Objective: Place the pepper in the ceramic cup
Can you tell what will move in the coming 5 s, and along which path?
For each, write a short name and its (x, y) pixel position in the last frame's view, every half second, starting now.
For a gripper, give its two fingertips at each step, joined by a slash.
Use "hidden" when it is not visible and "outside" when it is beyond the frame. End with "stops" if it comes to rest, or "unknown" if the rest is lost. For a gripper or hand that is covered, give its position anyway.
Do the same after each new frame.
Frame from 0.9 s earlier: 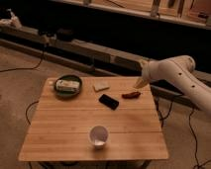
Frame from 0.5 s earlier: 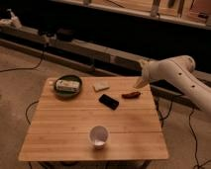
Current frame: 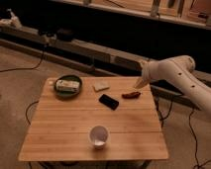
robot's right gripper: (135, 85)/(140, 63) (135, 85)/(140, 63) (135, 85)/(140, 63) (139, 89)/(143, 68) (157, 102)/(159, 82) (157, 102)/(159, 82) (149, 100)/(147, 83) (146, 98)/(143, 82) (139, 97)/(135, 81) (137, 101)/(133, 86) (135, 103)/(133, 90)

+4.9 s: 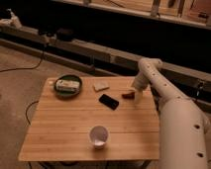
red chili pepper: (131, 95) (130, 94) (126, 90) (117, 90) (111, 99) (107, 109) (105, 116) (103, 119) (101, 121) (101, 122) (103, 123)
robot's right gripper: (136, 103)/(133, 89) (133, 101)/(132, 95) (131, 91)/(130, 89) (122, 89)/(121, 87) (116, 98)/(115, 96) (109, 109)/(107, 107) (114, 116)/(111, 114) (107, 116)/(105, 115) (106, 119)/(104, 118) (105, 120)/(102, 119) (113, 123)/(97, 118)

